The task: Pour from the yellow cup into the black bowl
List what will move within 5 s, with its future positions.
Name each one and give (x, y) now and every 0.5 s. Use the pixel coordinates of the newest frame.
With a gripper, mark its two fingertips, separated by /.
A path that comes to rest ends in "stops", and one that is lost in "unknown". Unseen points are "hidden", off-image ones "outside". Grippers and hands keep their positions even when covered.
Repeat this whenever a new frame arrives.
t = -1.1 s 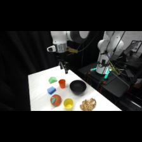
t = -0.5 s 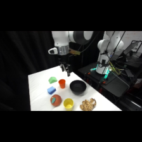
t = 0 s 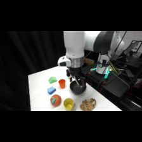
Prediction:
yellow cup: (69, 104) (69, 104) (69, 104) (69, 104) (69, 104) (70, 105) (71, 105) (71, 103) (69, 93) (74, 86) (80, 84)
gripper: (71, 81)/(80, 88) (78, 93)/(91, 101) (71, 100)/(83, 108) (65, 98)/(75, 106) (70, 101)/(79, 108) (74, 104)/(81, 109) (76, 108)/(77, 109) (74, 106)/(75, 106) (71, 93)/(72, 93) (76, 85)/(77, 85) (80, 81)/(81, 81)

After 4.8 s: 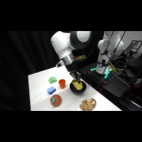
yellow cup: (77, 85) (82, 83) (84, 81) (80, 82) (75, 84) (69, 85) (66, 88) (67, 95) (67, 101) (68, 105) (68, 105)
gripper: (79, 83)/(79, 83) (84, 80)/(84, 80) (84, 77)/(85, 77) (82, 78)/(82, 77) (75, 81)/(76, 81) (71, 82)/(71, 82) (69, 86)/(69, 86) (71, 95)/(71, 96) (71, 103)/(72, 104) (72, 107)/(72, 108) (70, 105)/(73, 108)

